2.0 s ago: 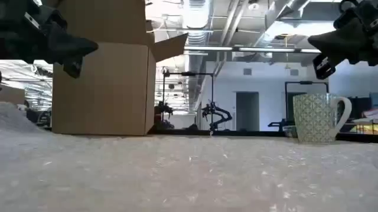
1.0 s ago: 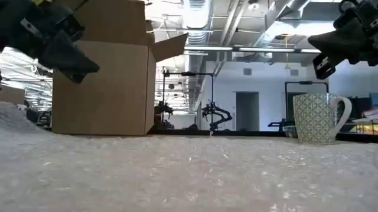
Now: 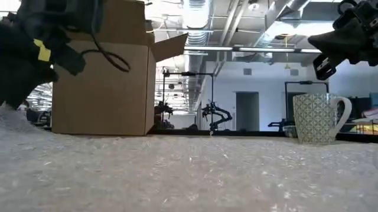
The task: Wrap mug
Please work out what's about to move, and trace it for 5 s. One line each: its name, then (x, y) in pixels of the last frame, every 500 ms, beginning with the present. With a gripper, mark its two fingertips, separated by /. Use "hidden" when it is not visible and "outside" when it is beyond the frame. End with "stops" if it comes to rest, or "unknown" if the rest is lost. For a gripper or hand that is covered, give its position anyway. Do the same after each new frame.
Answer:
bubble wrap sheet: (183, 168) (183, 168) (182, 165) (165, 121) (168, 128) (178, 147) (180, 154) (180, 157) (180, 159) stops
left gripper: (1, 112)/(14, 110) (4, 112)/(9, 111) (6, 90)/(11, 88) outside (144, 13)/(147, 12) (144, 69)/(148, 68) (141, 72)/(144, 71) (136, 60)/(140, 57) (126, 48)/(131, 45) (81, 60)/(87, 57) (25, 119)/(34, 115)

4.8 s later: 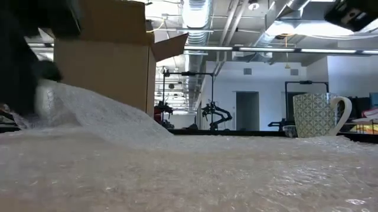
bubble wrap sheet: (180, 159) (176, 162) (177, 159) (178, 160) (180, 163) (180, 163) (180, 163) (180, 163) (181, 156) (187, 149) (189, 152)
left gripper: (25, 119)/(34, 115) outside outside (0, 82)/(3, 81) outside (60, 94)/(66, 92) (131, 120)/(135, 118) (186, 120)/(190, 118) (215, 120)/(219, 118) (219, 116)/(222, 114) (215, 114)/(218, 112)

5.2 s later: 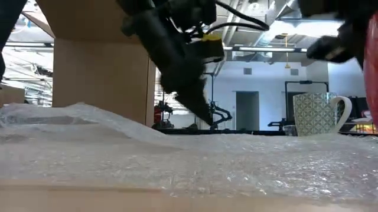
bubble wrap sheet: (188, 153) (184, 162) (193, 160) (202, 157) (211, 155) (211, 153) (210, 151) (210, 151) (207, 154) (202, 157) (203, 156)
red mug with white handle: (377, 71) hidden hidden hidden hidden hidden hidden (361, 50) (275, 78) (220, 75) (226, 97)
left gripper: (210, 126)/(213, 124) (220, 116)/(223, 114) (210, 116)/(213, 114) (200, 115)/(203, 114) (190, 115)/(193, 114) (194, 104)/(197, 102) (198, 93)/(201, 91) (127, 127)/(131, 125) (60, 144)/(69, 143) (40, 143)/(51, 141) (46, 142)/(57, 141)
right gripper: (377, 62)/(366, 71) outside outside outside outside outside outside (350, 21)/(340, 29) (273, 60)/(269, 65) (222, 58)/(220, 63) (231, 85)/(229, 89)

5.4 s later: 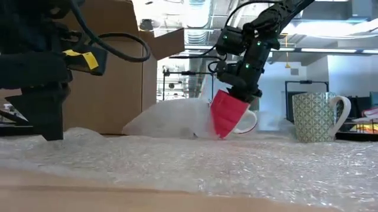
red mug with white handle: (230, 115) (224, 86) (216, 67) (207, 85) (221, 89) (228, 96) (237, 87) (240, 84) (226, 90) (232, 95) (239, 101)
left gripper: (51, 142)/(61, 141) (56, 141)/(66, 139) (61, 139)/(70, 138) (65, 136)/(72, 134) (61, 136)/(68, 134) (51, 136)/(58, 135) (28, 135)/(37, 134) (21, 135)/(30, 135) stops
right gripper: (237, 107)/(235, 110) (226, 71)/(223, 76) (213, 45)/(210, 51) (202, 56)/(200, 61) (216, 59)/(213, 64) (222, 64)/(219, 69) (231, 55)/(227, 59) (235, 54)/(232, 58) (221, 62)/(218, 67) (227, 67)/(221, 71) (233, 72)/(225, 76)

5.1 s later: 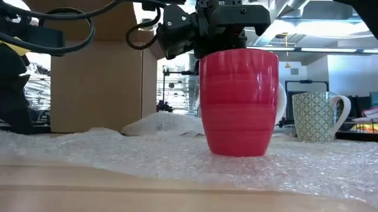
bubble wrap sheet: (204, 155) (204, 155) (204, 155) (204, 155) (204, 155) (214, 148) (224, 141) (233, 133) (226, 131) (227, 130) (237, 124)
left gripper: (24, 135)/(32, 135) (23, 136)/(32, 135) (23, 136)/(31, 135) (22, 136)/(31, 135) (22, 136)/(31, 135) (37, 120)/(44, 119) (51, 104)/(57, 102) (66, 88)/(71, 86) (101, 85)/(106, 83) (114, 82)/(118, 78) (170, 56)/(166, 63)
right gripper: (234, 73)/(226, 77) outside outside outside outside outside outside (298, 3)/(302, 6) outside outside outside

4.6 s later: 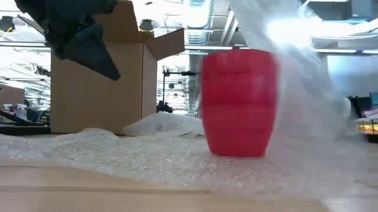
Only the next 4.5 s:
bubble wrap sheet: (227, 130) (239, 122) (239, 121) (237, 120) (235, 118) (232, 118) (230, 118) (228, 118) (230, 120) (230, 120)
red mug with white handle: (240, 102) (240, 102) (240, 102) (240, 102) (240, 102) (230, 101) (221, 99) (212, 99) stops
left gripper: (115, 81)/(120, 77) (184, 50)/(178, 60) (204, 48)/(198, 64) (210, 54)/(202, 74) (216, 61)/(206, 84) (210, 57)/(201, 78) (204, 54)/(196, 72) (199, 52)/(192, 67) (194, 51)/(187, 64) (187, 47)/(181, 53)
right gripper: outside outside outside outside (278, 6)/(282, 9) (273, 8)/(277, 11) (268, 10)/(273, 13) (266, 12)/(270, 15) (270, 13)/(275, 16) (272, 13)/(276, 16)

